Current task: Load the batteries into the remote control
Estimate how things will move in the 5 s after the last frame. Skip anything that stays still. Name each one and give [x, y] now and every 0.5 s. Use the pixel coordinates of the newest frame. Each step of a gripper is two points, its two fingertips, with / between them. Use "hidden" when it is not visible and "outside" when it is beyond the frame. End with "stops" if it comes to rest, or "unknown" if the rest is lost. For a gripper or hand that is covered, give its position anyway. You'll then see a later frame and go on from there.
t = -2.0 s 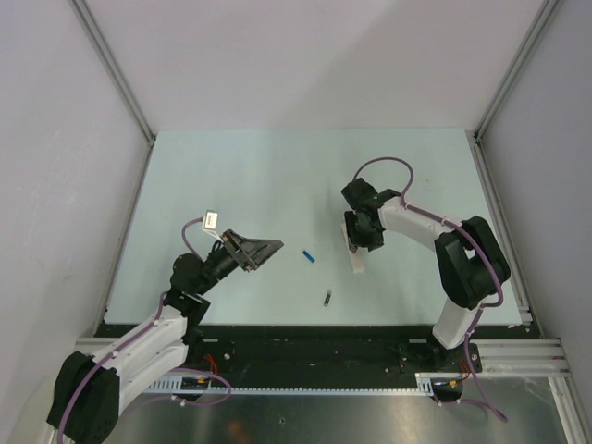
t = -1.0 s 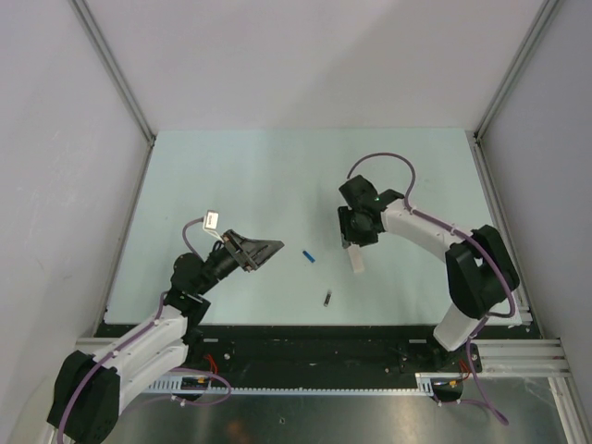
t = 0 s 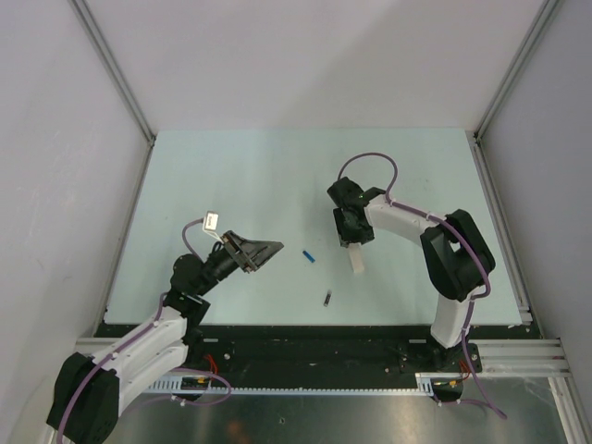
white remote control: [352, 248] [352, 248] [352, 248] [347, 257] [341, 265] [339, 274] [343, 281] stops
robot's left gripper: [276, 243]/[281, 243] [276, 243]/[281, 243] [275, 243]/[281, 243] [275, 244]/[280, 245] [274, 247]/[280, 248] [272, 253]/[279, 250] [275, 256]/[284, 249] stops
robot's right gripper: [348, 245]/[361, 242] [349, 245]/[361, 243] [348, 247]/[359, 245] [347, 250]/[356, 247] [333, 263]/[340, 257] [339, 276]/[344, 268] [337, 287]/[342, 280] [336, 284]/[341, 277] [337, 287]/[348, 272] [336, 286]/[348, 271] [331, 285]/[341, 272]

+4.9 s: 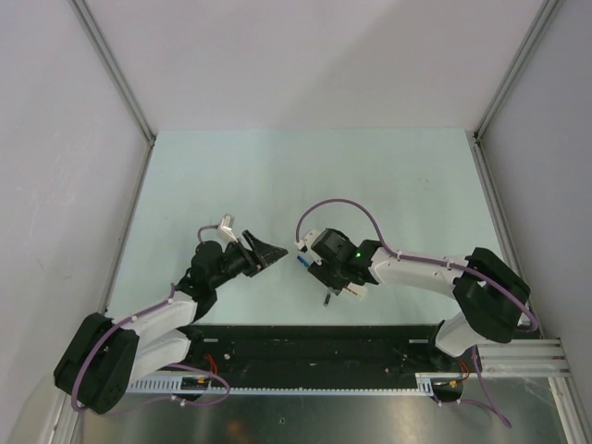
robot's left gripper: [276, 257]/[286, 250] [277, 257]/[286, 250] [283, 264]/[291, 259] [285, 261]/[293, 257] [285, 262]/[293, 257] [285, 260]/[294, 255] [294, 256]/[302, 251] stops
robot's right gripper: [331, 285]/[341, 272] [336, 267]/[348, 257] [346, 264]/[354, 260] [345, 266]/[352, 263] [343, 272]/[350, 269] [345, 260]/[355, 255] [349, 271]/[366, 273] [354, 286]/[370, 292] [353, 290]/[368, 298] [352, 289]/[365, 297] [352, 289]/[362, 295]

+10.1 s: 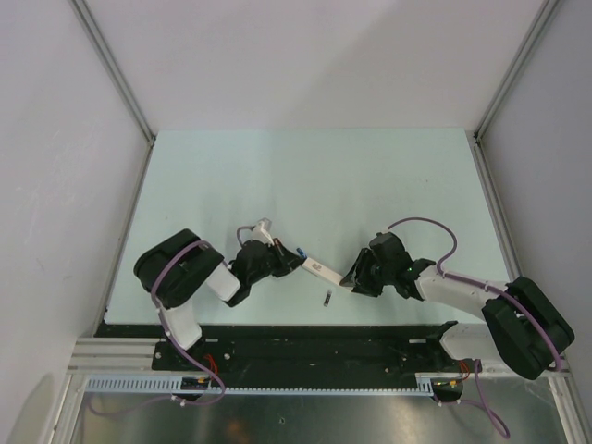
white remote control: [328, 275] [328, 275] [328, 275] [328, 275] [328, 275] [327, 275] [330, 281] [333, 285] [336, 288] [340, 290] [340, 290]
robot's left gripper: [305, 260]/[305, 260] [305, 261]/[305, 261] [305, 260]/[305, 260] [305, 260]/[305, 260] [305, 260]/[305, 260] [304, 261]/[304, 261] [304, 267]/[304, 267] [308, 273]/[308, 273] [310, 276]/[310, 276] [312, 282]/[312, 282] [307, 282]/[307, 282]
robot's right gripper: [342, 285]/[352, 290] [341, 285]/[351, 290] [341, 284]/[351, 290] [340, 284]/[351, 290] [339, 284]/[350, 290] [337, 284]/[350, 290] [336, 288]/[353, 294] [339, 291]/[358, 298] [340, 289]/[363, 297] [344, 287]/[368, 295] [351, 284]/[375, 292]

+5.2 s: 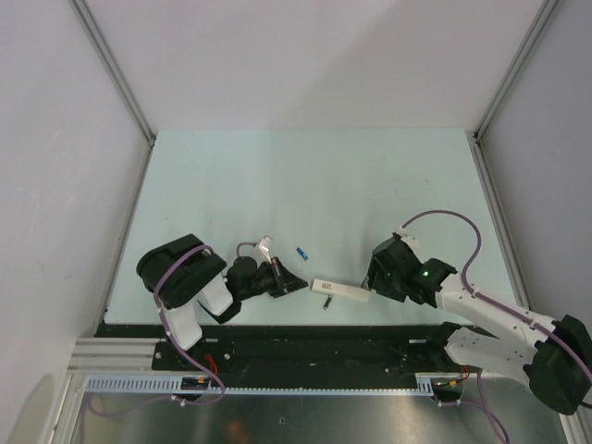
robot's left gripper: [307, 282]/[307, 282] [307, 284]/[307, 284] [311, 284]/[311, 284] [311, 284]/[311, 284] [311, 285]/[311, 285] [312, 285]/[312, 285] [312, 285]/[312, 285] [303, 276]/[303, 276] [293, 270]/[294, 270] stops
robot's right gripper: [364, 285]/[383, 292] [386, 292]/[392, 295] [380, 295]/[386, 297] [371, 293]/[378, 295] [370, 296]/[377, 298] [370, 296]/[376, 298] [370, 297]/[376, 298] [372, 292]/[381, 294] [343, 282]/[364, 277] [340, 297]/[358, 288] [342, 299]/[356, 291]

